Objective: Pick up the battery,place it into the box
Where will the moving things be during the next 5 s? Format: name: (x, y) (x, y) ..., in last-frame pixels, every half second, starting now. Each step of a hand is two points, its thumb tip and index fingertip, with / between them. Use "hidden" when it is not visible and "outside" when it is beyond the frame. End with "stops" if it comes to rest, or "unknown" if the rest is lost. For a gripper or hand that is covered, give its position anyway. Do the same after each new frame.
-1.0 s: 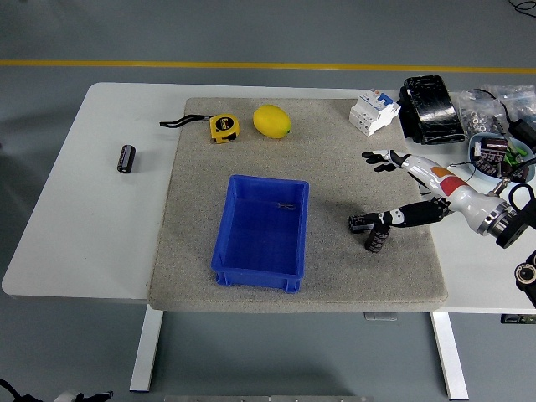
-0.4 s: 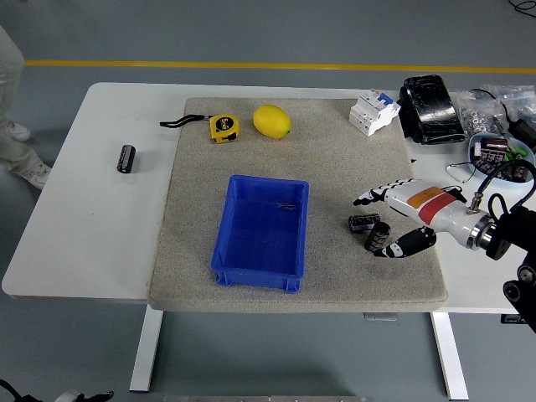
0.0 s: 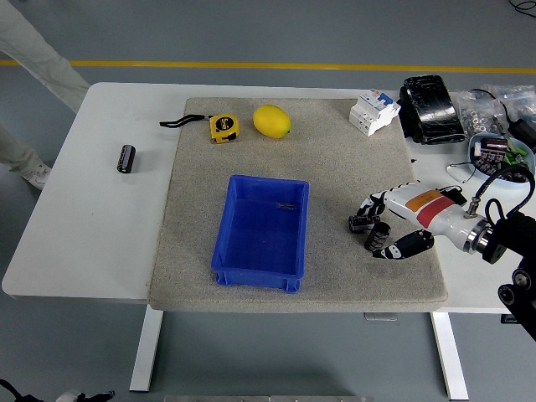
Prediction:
black cylindrical battery: (377, 237) (376, 237) (375, 236) (369, 211) (326, 205) (262, 229) (271, 249) (266, 249) (275, 248) (264, 250) (266, 250)
right robot hand: (374, 254)/(358, 217) (379, 246)/(368, 224) (379, 245)/(368, 225) (374, 220)/(365, 202) (332, 214)/(321, 197) (271, 234)/(254, 221) (282, 235)/(236, 166) (361, 224)/(337, 173) (356, 235)/(338, 199) (363, 232)/(356, 216) (362, 233)/(356, 218)

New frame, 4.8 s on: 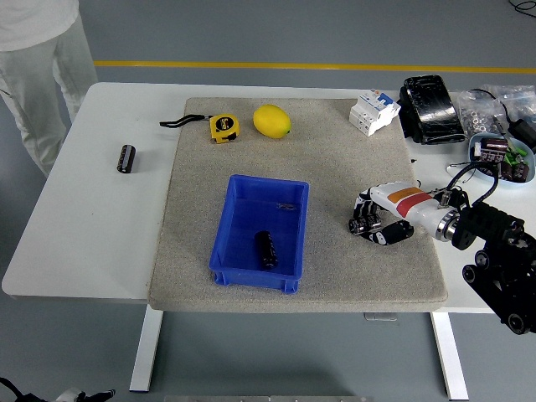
black cylindrical battery: (365, 224) (367, 222) (372, 204) (330, 178) (288, 215) (259, 221) (248, 221) (256, 221) (264, 221) stops
right robot hand: (361, 234)/(355, 219) (364, 232)/(357, 216) (370, 215)/(362, 198) (331, 189)/(320, 171) (293, 220)/(279, 200) (303, 211)/(273, 153) (380, 168)/(381, 99) (441, 145)/(462, 91) (480, 154)/(471, 132) (505, 161)/(480, 149) (517, 157)/(490, 131)

